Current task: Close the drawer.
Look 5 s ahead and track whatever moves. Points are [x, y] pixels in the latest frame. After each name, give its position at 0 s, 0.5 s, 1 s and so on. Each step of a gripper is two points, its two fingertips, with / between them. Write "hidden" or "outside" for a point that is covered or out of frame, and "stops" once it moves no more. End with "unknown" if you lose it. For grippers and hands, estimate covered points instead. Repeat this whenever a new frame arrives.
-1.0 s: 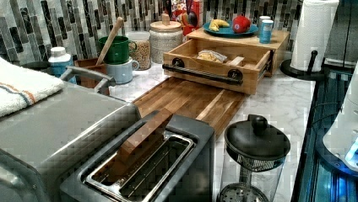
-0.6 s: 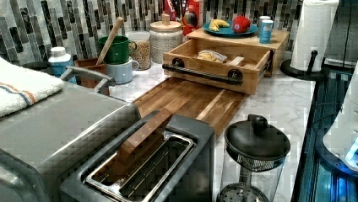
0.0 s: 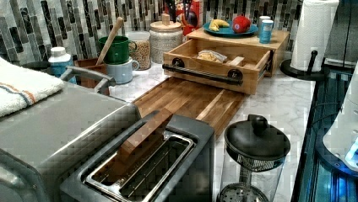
wooden drawer with black handle: [217, 64] [217, 64] [217, 64] [217, 64] [217, 64] [217, 64] [218, 64] [221, 62] [225, 59] [228, 56] [232, 52]
black robot gripper: [173, 21]/[188, 21] [167, 31]/[192, 28] [165, 52]/[185, 47] [169, 72]/[174, 65] [181, 82]/[181, 76] [188, 87]/[188, 81] [200, 88]/[199, 82] [206, 85]/[205, 79] [208, 78]/[207, 73] [210, 70]/[210, 66] [213, 63]/[213, 59]

